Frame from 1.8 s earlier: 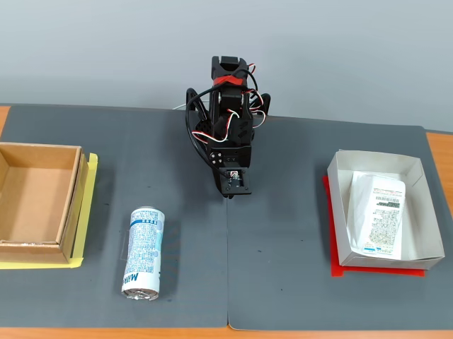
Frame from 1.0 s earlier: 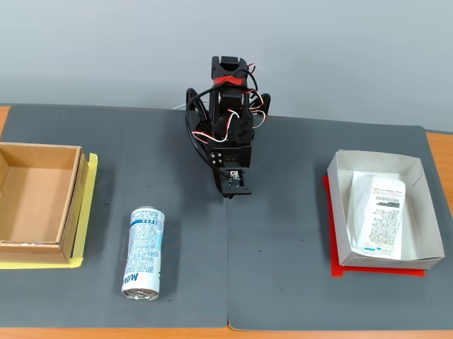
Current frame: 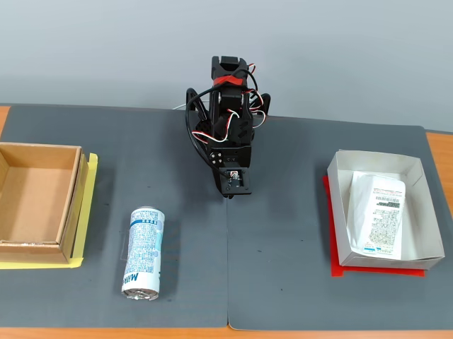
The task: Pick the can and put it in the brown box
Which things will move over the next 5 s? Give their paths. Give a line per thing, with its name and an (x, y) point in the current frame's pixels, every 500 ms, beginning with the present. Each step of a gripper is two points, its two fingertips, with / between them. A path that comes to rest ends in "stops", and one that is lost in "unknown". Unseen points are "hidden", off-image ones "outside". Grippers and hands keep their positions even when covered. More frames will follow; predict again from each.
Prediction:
gripper: (228, 200)/(227, 200) (228, 197)/(227, 197) (222, 188)/(222, 188) (185, 211)/(185, 211) (150, 232)/(144, 231) (156, 241)/(114, 237) (162, 247)/(122, 243) (163, 258)/(123, 252) (164, 259)/(126, 255) (160, 262)/(121, 257) (156, 259)/(119, 253)

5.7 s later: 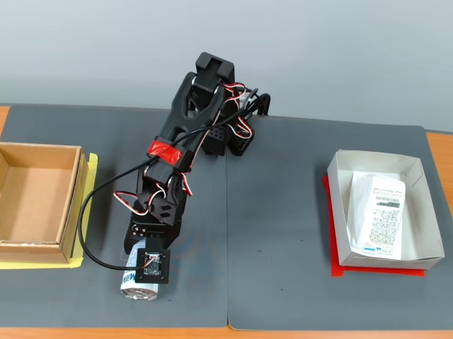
white and blue Milkis can: (143, 253) (121, 251) (40, 191) (25, 193) (11, 195) (14, 198) (30, 202) (17, 200) (11, 198) stops
gripper: (154, 259)/(138, 256) (132, 256)/(113, 253) (49, 196)/(31, 186) (20, 184)/(3, 173) (12, 192)/outside (13, 193)/outside (41, 200)/(37, 197) (127, 197)/(125, 196) (223, 193)/(221, 193) (235, 205)/(233, 205) (226, 205)/(225, 205)

